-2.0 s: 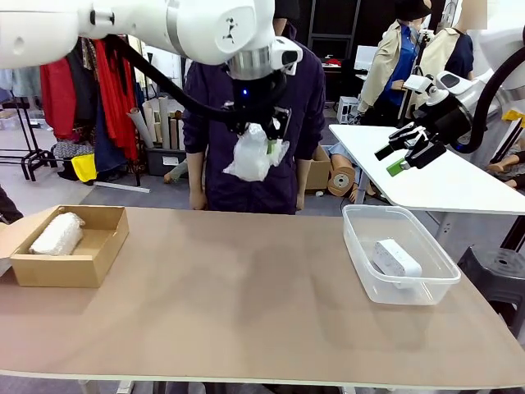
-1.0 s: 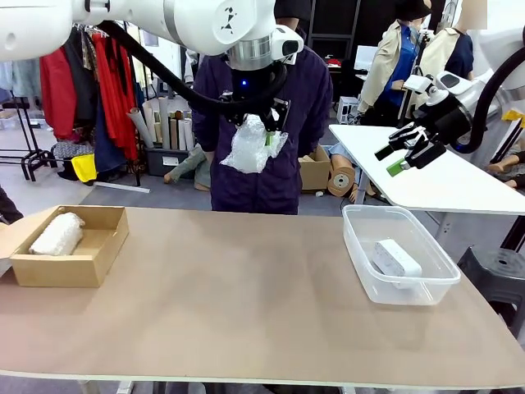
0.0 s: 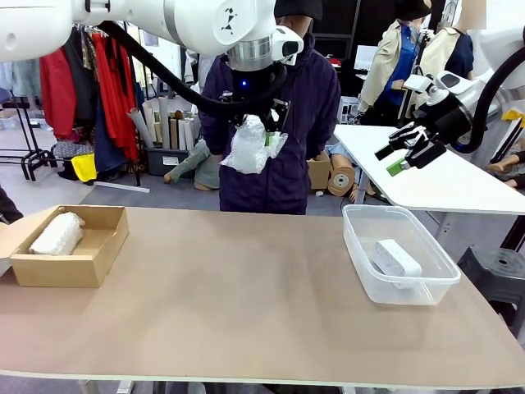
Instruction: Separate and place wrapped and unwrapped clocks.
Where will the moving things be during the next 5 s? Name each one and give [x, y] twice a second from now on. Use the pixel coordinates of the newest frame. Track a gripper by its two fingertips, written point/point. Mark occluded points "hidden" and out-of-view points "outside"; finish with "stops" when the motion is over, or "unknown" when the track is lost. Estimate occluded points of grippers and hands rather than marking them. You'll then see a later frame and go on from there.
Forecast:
bubble-wrapped clock: [253, 147] [199, 141] [150, 154] [115, 163] [104, 169] [104, 174] [97, 190] [90, 205] [86, 217] [87, 227] [87, 230]
robot's left gripper: [267, 142]/[247, 137] [217, 133]/[196, 129] [161, 154]/[141, 150] [126, 161]/[107, 159] [120, 166]/[101, 163] [120, 171]/[101, 168] [117, 187]/[99, 184] [104, 205]/[87, 202] [100, 216]/[82, 214] [100, 223]/[83, 222] [101, 227]/[84, 226]

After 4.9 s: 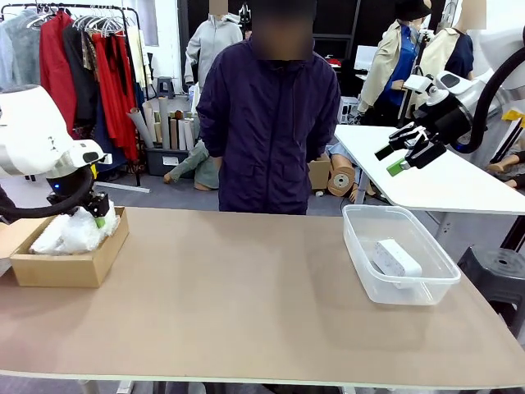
bubble-wrapped clock: [88, 229] [86, 234] [85, 239] [85, 243] [86, 240] stops
robot's left gripper: [101, 225]/[84, 224] [100, 234]/[83, 233] [99, 238]/[82, 238] [100, 246]/[83, 245] [101, 240]/[79, 239] [104, 226]/[73, 226] [104, 222]/[73, 223] [105, 223]/[74, 224] [100, 224]/[75, 218] [96, 208]/[92, 197] [79, 192]/[92, 176]

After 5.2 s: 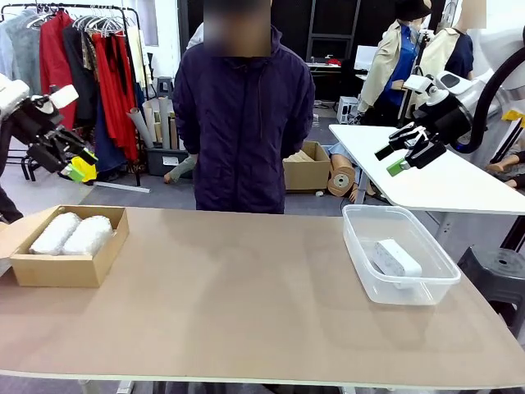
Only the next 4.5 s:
robot's left gripper: [82, 179]/[95, 162] [90, 170]/[103, 155] [94, 164]/[106, 148] stops

